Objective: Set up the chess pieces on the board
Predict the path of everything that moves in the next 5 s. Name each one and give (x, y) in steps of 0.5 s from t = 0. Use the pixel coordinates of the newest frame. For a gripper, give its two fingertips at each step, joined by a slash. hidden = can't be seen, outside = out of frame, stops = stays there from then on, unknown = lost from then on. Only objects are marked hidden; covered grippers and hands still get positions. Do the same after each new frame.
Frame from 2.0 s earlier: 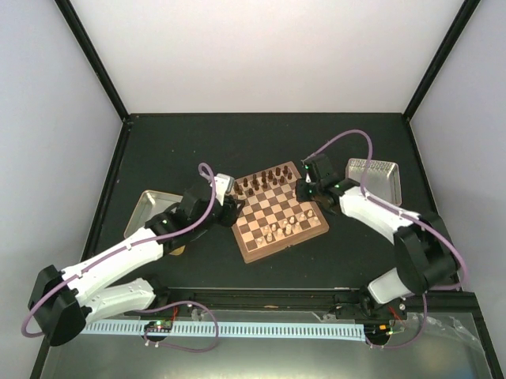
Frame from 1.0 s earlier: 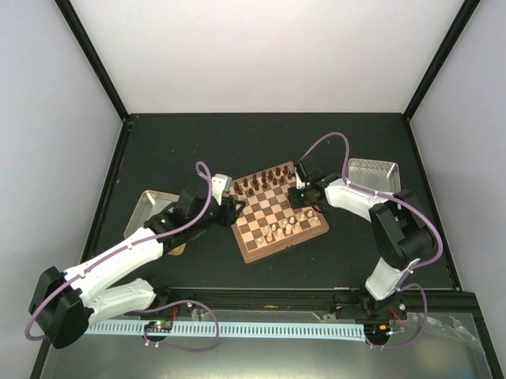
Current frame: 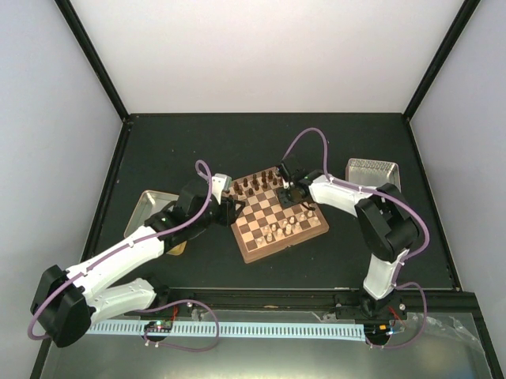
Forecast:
light wooden chess piece: hidden hidden (274, 199) (260, 203) (256, 208) (256, 208) hidden hidden hidden hidden hidden
robot's left gripper: (232, 201)/(244, 204) (232, 201)/(244, 204) (232, 200)/(244, 202) (241, 205)/(254, 205) (250, 203)/(256, 203) (252, 204)/(256, 204) (254, 205)/(256, 205) (263, 208)/(267, 209) (302, 218)/(306, 222) (310, 221)/(313, 225) (308, 219)/(312, 224)
robot's right gripper: (283, 199)/(292, 196) (282, 200)/(286, 198) (282, 203)/(285, 201) (261, 209)/(263, 207) (257, 213)/(259, 210) (257, 213)/(259, 210) (256, 216)/(262, 206) (303, 187)/(324, 186) (366, 189)/(386, 202) (374, 194)/(393, 208) (373, 193)/(393, 208)

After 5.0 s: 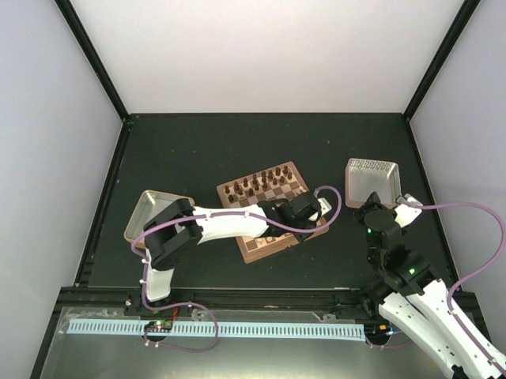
robot's left gripper: (308, 219)/(312, 224) (307, 220)/(311, 226) (305, 219)/(309, 225) (304, 217)/(310, 225) (304, 208)/(311, 216) (251, 191)/(261, 196) (242, 192)/(252, 197) (238, 193)/(246, 197) stops
robot's right gripper: (373, 193)/(393, 207) (373, 194)/(393, 208) (373, 193)/(392, 207) (372, 192)/(392, 206) (366, 190)/(386, 203) (311, 186)/(328, 186) (307, 186)/(320, 187) (309, 185)/(322, 187) stops

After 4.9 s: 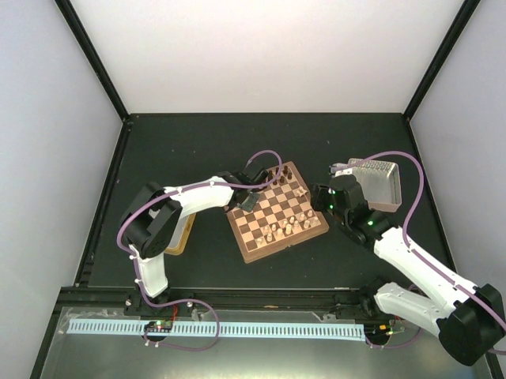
robot's left gripper: (238, 196)/(245, 199) (240, 196)/(246, 200) (240, 195)/(246, 198) (241, 199)/(245, 201) (238, 193)/(247, 196) (240, 196)/(247, 198) (239, 196)/(247, 197) (239, 195)/(247, 196) (240, 195)/(245, 196) (240, 202)/(245, 203) (254, 209)/(259, 210)
robot's right gripper: (311, 186)/(324, 188) (312, 186)/(325, 187) (312, 186)/(325, 188) (313, 186)/(325, 188) (312, 187)/(325, 188) (313, 187)/(325, 189) (313, 188)/(326, 189) (313, 188)/(326, 189) (313, 188)/(326, 190) (311, 189)/(324, 190) (282, 198)/(295, 197)

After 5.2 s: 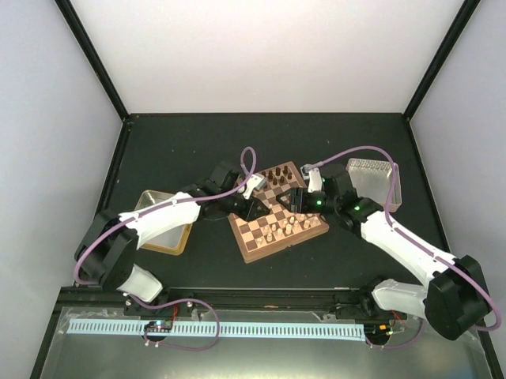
light wooden chess pawn: (271, 212) (278, 207) (277, 207) hidden hidden hidden hidden (249, 236) stops
robot's left gripper: (265, 210)/(268, 212) (274, 208)/(276, 210) (264, 195)/(273, 204) (196, 175)/(218, 177) (176, 180)/(200, 178) (176, 180)/(201, 179) (177, 180)/(203, 180) (185, 182)/(212, 183) (201, 187)/(224, 190) stops
robot's right gripper: (277, 198)/(289, 198) (273, 201)/(277, 202) (276, 200)/(277, 200) (251, 211)/(253, 210) (244, 230)/(245, 229) (245, 233)/(247, 232) (242, 232)/(249, 226) (281, 189)/(294, 187) (299, 192)/(305, 192) stops

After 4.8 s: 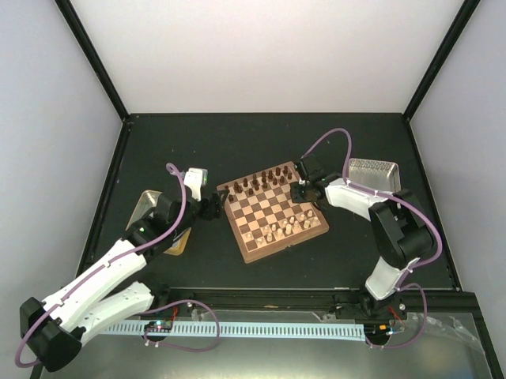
light wooden chess pawn: hidden hidden hidden (264, 193) (258, 203) hidden (257, 204) hidden hidden hidden hidden
robot's left gripper: (204, 188)/(226, 191) (204, 188)/(226, 191) (205, 189)/(228, 192) (231, 189)/(248, 194) (257, 202)/(259, 202) (258, 201)/(259, 201) (255, 204)/(257, 204) (254, 223)/(256, 224) (255, 228)/(257, 229) (256, 230)/(258, 231) (254, 227)/(262, 231)
robot's right gripper: (296, 193)/(302, 192) (296, 194)/(301, 193) (293, 196)/(295, 196) (262, 198)/(263, 196) (257, 206)/(258, 203) (258, 209)/(262, 197) (289, 185)/(305, 176) (298, 183)/(316, 180) stops

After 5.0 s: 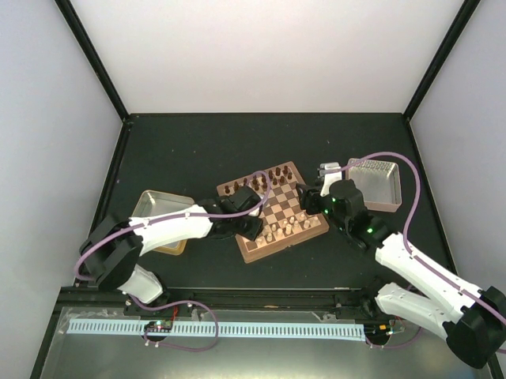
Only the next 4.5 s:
light wooden chess piece: hidden hidden hidden hidden (287, 190) hidden hidden (259, 211) hidden hidden
robot's left gripper: (254, 226)/(262, 230) (238, 198)/(251, 201) (230, 200)/(243, 203) (230, 200)/(243, 203) (230, 200)/(243, 203) (242, 201)/(255, 203) (261, 208)/(265, 209) (258, 208)/(259, 209) (249, 228)/(252, 229) (249, 247)/(251, 248)
robot's right gripper: (297, 186)/(315, 183) (292, 188)/(309, 186) (298, 192)/(309, 189) (299, 195)/(305, 193) (298, 196)/(302, 194) (269, 201)/(270, 198) (263, 216)/(263, 212) (262, 215)/(267, 202) (286, 192)/(303, 188) (297, 188)/(315, 187)

